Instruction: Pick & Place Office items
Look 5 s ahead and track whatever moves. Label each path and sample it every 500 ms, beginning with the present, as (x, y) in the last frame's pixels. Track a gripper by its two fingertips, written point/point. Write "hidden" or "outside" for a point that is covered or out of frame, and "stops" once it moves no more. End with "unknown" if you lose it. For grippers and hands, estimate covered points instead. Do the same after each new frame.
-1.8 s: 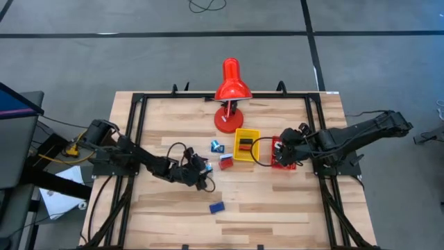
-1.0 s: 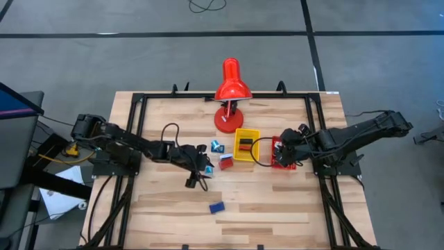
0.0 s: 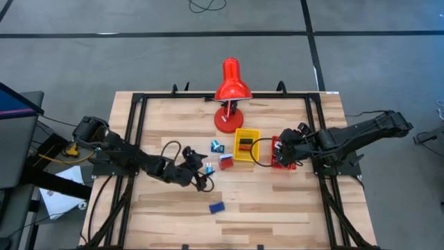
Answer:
small light blue bottle: (209, 169) (209, 169) (207, 167) (206, 166) (206, 165) (210, 173) (216, 182) (216, 184) (216, 186) stops
robot's left gripper: (208, 156)/(214, 170) (209, 160)/(216, 173) (206, 159)/(215, 170) (206, 160)/(211, 167) (206, 162)/(211, 168) (213, 170)/(216, 177) (221, 180)/(221, 188) (223, 184)/(221, 193) (223, 186)/(221, 194) stops
robot's right gripper: (278, 144)/(283, 138) (278, 144)/(283, 138) (278, 144)/(283, 138) (277, 145)/(282, 138) (276, 145)/(281, 138) (254, 154)/(255, 145) (229, 177)/(229, 169) (228, 193)/(227, 182) (225, 199)/(222, 184) (218, 195)/(215, 182) (216, 192)/(215, 186)

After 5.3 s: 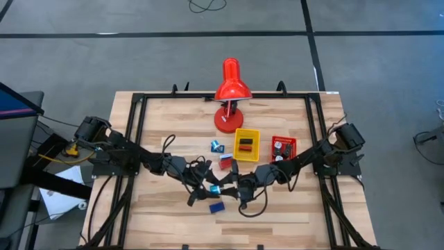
small light blue bottle: (216, 190) (228, 183) (265, 155) (280, 150) stops
robot's left gripper: (224, 187)/(220, 197) (216, 171)/(212, 186) (209, 147)/(211, 162) (209, 147)/(211, 162) (209, 147)/(211, 162) (209, 147)/(211, 162) (209, 147)/(211, 162) (207, 137)/(210, 151) (211, 136)/(210, 151) (219, 141)/(215, 155) (219, 139)/(215, 153)
robot's right gripper: (216, 192)/(215, 186) (227, 186)/(225, 179) (262, 160)/(263, 154) (286, 162)/(290, 157) (285, 165)/(289, 160) (286, 166)/(289, 161) (286, 167)/(290, 160) (280, 159)/(284, 152) (278, 153)/(282, 145) stops

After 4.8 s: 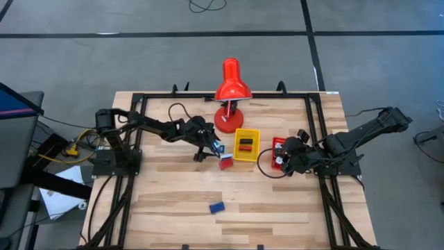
small light blue bottle: (216, 144) (216, 145) (216, 146) (217, 147) (217, 146) (219, 154) (221, 167) (221, 170) (221, 174) (221, 174) (239, 174)
robot's left gripper: (220, 141)/(216, 155) (217, 141)/(213, 154) (216, 146)/(214, 154) (218, 146)/(217, 152) (218, 147)/(217, 152) (218, 149)/(217, 154) (220, 166)/(219, 170) (220, 168)/(219, 173) (220, 173)/(218, 178) (221, 172)/(219, 178) (221, 161)/(217, 172)
robot's right gripper: (277, 154)/(281, 146) (277, 154)/(281, 146) (277, 154)/(281, 146) (277, 154)/(281, 146) (271, 154)/(274, 146) (256, 158)/(259, 144) (229, 168)/(232, 150) (221, 180)/(220, 164) (220, 181)/(218, 167) (220, 178)/(219, 171) (237, 177)/(236, 171)

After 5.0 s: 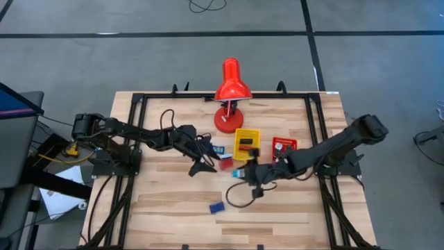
small light blue bottle: (239, 174) (271, 156) (284, 147) (284, 147) (284, 148) hidden hidden (286, 150) hidden hidden hidden
robot's left gripper: (221, 161)/(217, 172) (220, 158)/(216, 170) (221, 158)/(217, 170) (221, 158)/(217, 170) (221, 158)/(217, 170) (221, 158)/(217, 170) (221, 158)/(217, 170) (218, 159)/(214, 171) (218, 152)/(218, 165) (220, 150)/(222, 162) (222, 153)/(223, 160)
robot's right gripper: (237, 177)/(236, 171) (276, 155)/(279, 151) (284, 150)/(288, 146) (284, 149)/(288, 146) (285, 152)/(288, 149) (285, 154)/(289, 149) (284, 156)/(289, 149) (277, 144)/(282, 138) (271, 149)/(275, 142) stops

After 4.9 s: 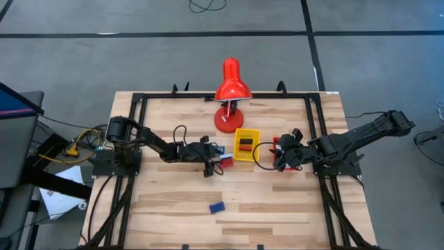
slim blue and white box: (226, 157) (225, 155) (224, 154) (223, 154) (222, 155) (234, 153) (245, 146) (245, 147) (244, 149) stops
robot's left gripper: (221, 153)/(223, 161) (222, 155)/(222, 157) (218, 151)/(219, 153) (222, 155)/(222, 157) (222, 159)/(222, 161) (220, 156)/(221, 163) (219, 150)/(221, 161) (219, 147)/(221, 158) (218, 147)/(220, 158) (216, 145)/(218, 155) (214, 139)/(217, 154)
robot's right gripper: (270, 149)/(275, 142) (262, 150)/(266, 141) (251, 149)/(253, 142) (228, 160)/(229, 152) (227, 164)/(227, 158) (235, 162)/(235, 160) (245, 147)/(245, 145) (245, 150)/(245, 148) (245, 153)/(246, 150) (245, 152)/(246, 148) (246, 149)/(247, 146)

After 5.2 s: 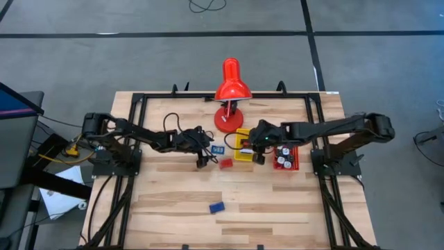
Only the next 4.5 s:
blue labelled box: (218, 150) (218, 150) (218, 150) (218, 153) (217, 161) (212, 162) stops
robot's left gripper: (213, 140)/(216, 155) (215, 142)/(216, 156) (216, 145)/(217, 158) (216, 150)/(216, 156) (219, 159)/(218, 166) (215, 165)/(215, 166) (215, 160)/(215, 165) (207, 156)/(212, 168) stops
robot's right gripper: (247, 146)/(248, 143) (247, 146)/(248, 142) (246, 148)/(247, 144) (243, 150)/(244, 147) (236, 155)/(240, 146) (236, 160)/(240, 149) stops

